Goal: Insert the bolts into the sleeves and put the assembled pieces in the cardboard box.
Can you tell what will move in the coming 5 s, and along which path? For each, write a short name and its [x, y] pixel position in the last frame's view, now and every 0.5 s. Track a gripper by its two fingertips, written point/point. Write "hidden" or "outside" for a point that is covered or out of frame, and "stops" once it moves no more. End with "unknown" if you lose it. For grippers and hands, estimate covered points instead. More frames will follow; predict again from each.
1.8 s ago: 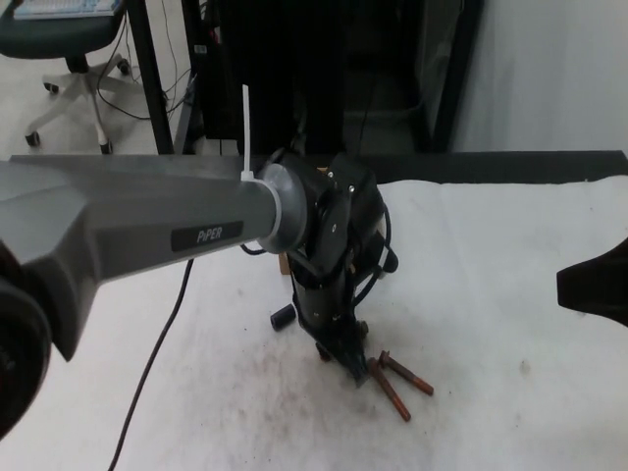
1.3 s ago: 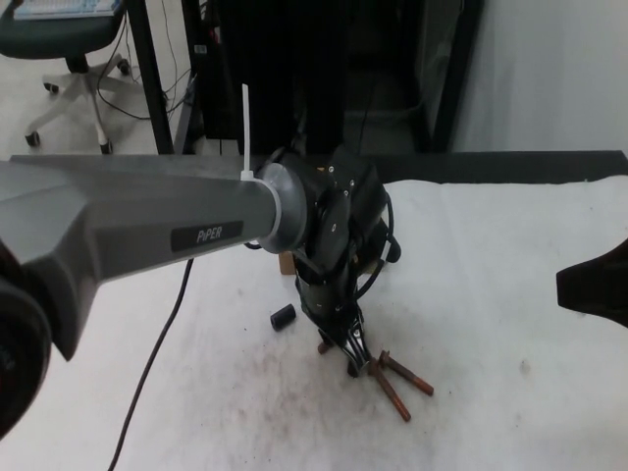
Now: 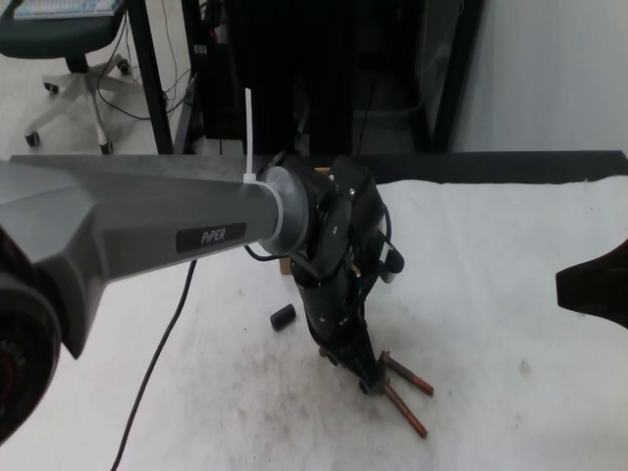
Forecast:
rusty bolt: [342, 338] [342, 338] [342, 338] [342, 338] [346, 341] [321, 378] [310, 405] stops
left gripper: [353, 369]/[333, 360] [349, 339]/[330, 325] [356, 349]/[340, 340] [354, 366]/[341, 358] [349, 360]/[337, 350] [323, 391]/[313, 378] [313, 417]/[303, 402] [320, 426]/[304, 406] [326, 425]/[307, 402] [325, 419]/[310, 401] [320, 415]/[309, 402]
right gripper: [560, 301]/[558, 278] [560, 301]/[558, 278] [560, 301]/[558, 278] [560, 301]/[558, 278] [556, 319]/[554, 296] [551, 328]/[549, 304] stops

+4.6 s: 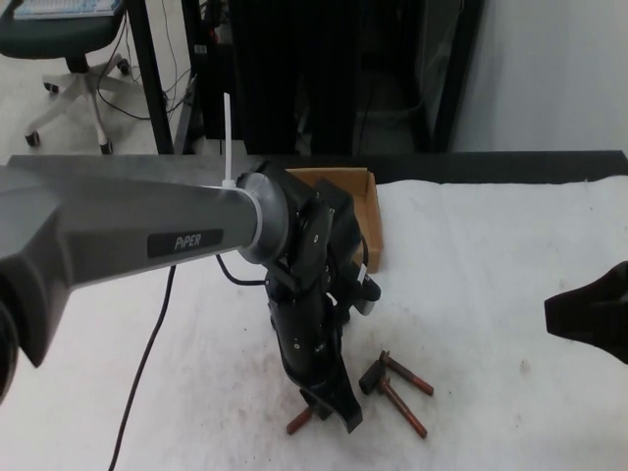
rusty bolt: [312, 411] [309, 409] [238, 340] [163, 322] [164, 331] [170, 334] [171, 334] [171, 334] [171, 334] [171, 334] [172, 320]
black sleeve: [372, 377] [372, 377] [372, 377] [372, 377] [372, 377] [372, 377] [372, 377] [372, 377] [371, 378] [370, 380] [341, 337]
left gripper: [324, 418]/[310, 401] [319, 414]/[309, 402] [250, 339]/[239, 329] [181, 312]/[168, 294] [181, 323]/[170, 302] [187, 324]/[176, 304] [187, 324]/[177, 303] [187, 324]/[177, 303] [187, 324]/[177, 303] [187, 324]/[177, 303] [190, 307]/[178, 287]
right gripper: [549, 328]/[548, 304] [549, 327]/[548, 303] [476, 367]/[471, 344] [363, 298]/[354, 264] [361, 318]/[342, 281] [345, 352]/[335, 332] [368, 401]/[362, 374] [370, 393]/[362, 369] [368, 397]/[364, 368] [364, 394]/[363, 370] [336, 348]/[338, 327]

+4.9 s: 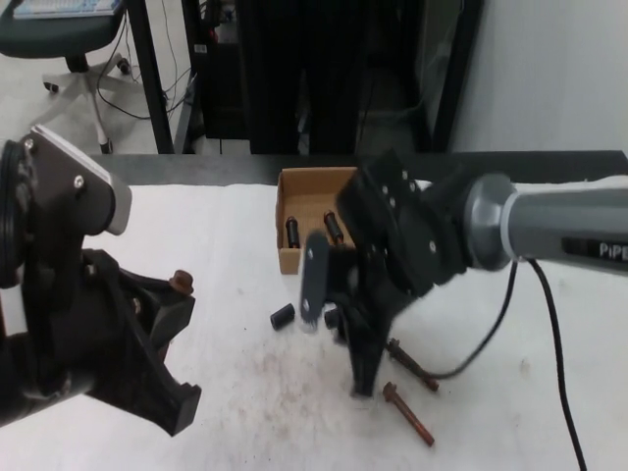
black sleeve: [346, 331] [322, 363] [314, 371] [311, 362] [319, 365] [322, 372] [324, 378] stops
left gripper: [189, 309]/[178, 289] [191, 298]/[180, 279] stops
right gripper: [341, 341]/[343, 321] [315, 373]/[318, 352] [307, 380]/[311, 360] [304, 373]/[308, 351] [314, 383]/[311, 360] [317, 387]/[314, 364] [322, 390]/[320, 362] [321, 396]/[320, 365] [319, 394]/[320, 364] [324, 398]/[323, 366] [328, 401]/[327, 367]

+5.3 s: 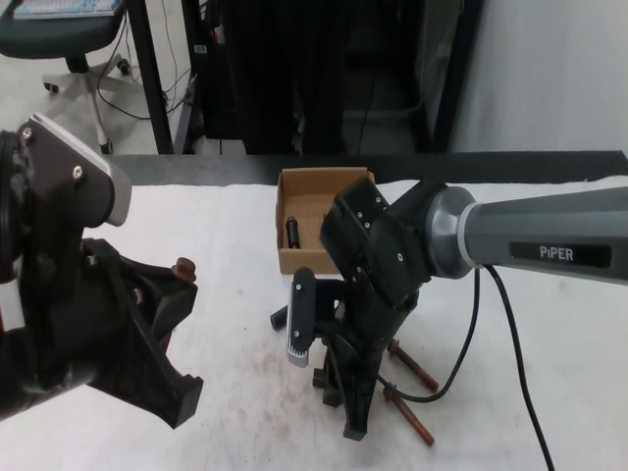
rusty bolt: [173, 311] [173, 311] [173, 311] [173, 311] [173, 311] [165, 148] [250, 22] [336, 53] [339, 68] [343, 84] [345, 97]
black sleeve: [328, 379] [328, 379] [328, 379] [328, 379] [322, 371] [275, 132] [360, 224] [336, 260] [341, 240] [346, 220] [350, 204]
left gripper: [191, 296]/[181, 277] [191, 296]/[181, 277] [191, 296]/[181, 277] [191, 296]/[181, 277] [191, 296]/[181, 277] [179, 130]/[168, 114] [251, 3]/[238, 0] [345, 20]/[336, 6] [350, 37]/[339, 22] [354, 54]/[343, 37] [357, 68]/[346, 50]
right gripper: [331, 402]/[330, 368] [331, 402]/[330, 368] [327, 397]/[327, 367] [325, 392]/[326, 369] [317, 383]/[322, 360] [272, 142]/[273, 121] [354, 240]/[354, 213] [332, 286]/[339, 250] [334, 265]/[346, 230] [337, 245]/[354, 209] [339, 229]/[360, 193]

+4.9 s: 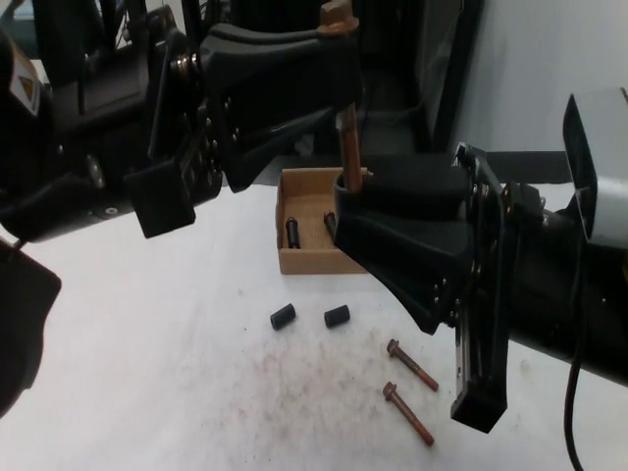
rusty bolt: [345, 96] [345, 98] [344, 100] [343, 104] [345, 117] [346, 141] [348, 184] [354, 209] [351, 186] [329, 173] [342, 193]
black sleeve: [350, 204] [350, 205] [350, 207] [349, 208] [351, 206] [351, 204] [351, 204] [354, 194] [349, 176] [327, 166] [340, 187]
left gripper: [357, 68]/[346, 50] [356, 70]/[346, 52] [356, 73]/[345, 54] [355, 77]/[345, 58] [357, 89]/[347, 69] [361, 115]/[348, 87] [364, 136]/[348, 99] [299, 87]/[282, 60] [203, 96]/[184, 82] [202, 301]/[186, 280] [202, 341]/[186, 320]
right gripper: [339, 229]/[360, 192] [339, 230]/[360, 193] [339, 231]/[359, 194] [339, 232]/[359, 196] [340, 230]/[360, 193] [341, 228]/[361, 190] [340, 228]/[361, 190] [342, 214]/[360, 182] [339, 187]/[348, 165] [321, 173]/[325, 156] [336, 193]/[336, 177]

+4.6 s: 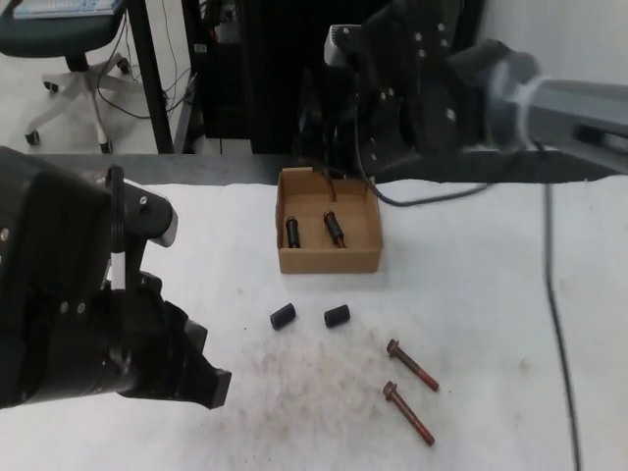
rusty bolt: [325, 171] [346, 199] [350, 205] [353, 212] [356, 218] stops
black sleeve: [323, 164] [344, 192] [347, 199] [350, 206] [353, 213] stops
left gripper: [202, 341]/[186, 320] [202, 341]/[186, 320] [203, 330]/[187, 311] [203, 319]/[188, 302] [204, 307]/[188, 292] stops
right gripper: [317, 171]/[320, 154] [341, 198]/[341, 183] [362, 250]/[361, 235] [384, 302]/[381, 288] [405, 353]/[401, 341] [407, 352]/[403, 338] [409, 350]/[406, 334] [411, 352]/[407, 334] [410, 369]/[408, 350] [411, 380]/[410, 357] [411, 380]/[414, 354]

